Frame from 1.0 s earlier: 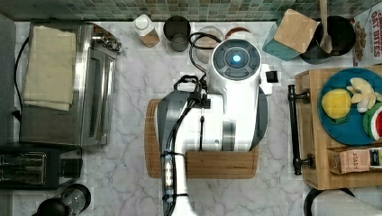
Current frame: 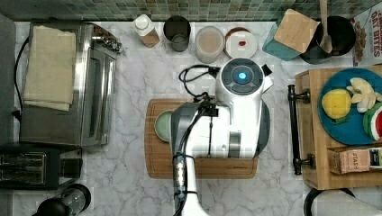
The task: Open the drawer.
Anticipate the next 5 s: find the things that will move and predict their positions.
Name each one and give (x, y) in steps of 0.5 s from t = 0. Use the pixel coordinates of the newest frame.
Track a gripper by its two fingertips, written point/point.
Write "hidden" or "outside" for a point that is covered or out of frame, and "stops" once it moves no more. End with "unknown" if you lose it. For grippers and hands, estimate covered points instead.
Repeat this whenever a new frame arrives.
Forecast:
wooden drawer with black handle: (333, 129) (333, 129) (333, 129) (333, 129) (333, 129) (333, 129) (333, 129) (333, 129) (326, 130) (312, 130) (285, 131)
gripper: (245, 111)/(216, 107) (271, 107)/(243, 110) (302, 110)/(274, 113) (322, 110)/(292, 113) (315, 115)/(286, 116) (304, 123)/(278, 123) (302, 123)/(276, 124) (299, 129)/(274, 129) (294, 129)/(270, 127) (274, 127)/(250, 124) (245, 126)/(222, 123)

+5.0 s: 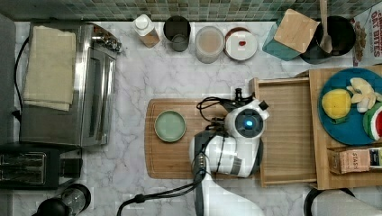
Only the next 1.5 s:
wooden drawer with black handle: (285, 131) (276, 132) stops
gripper: (245, 126)/(222, 123) (234, 127)/(211, 123) stops

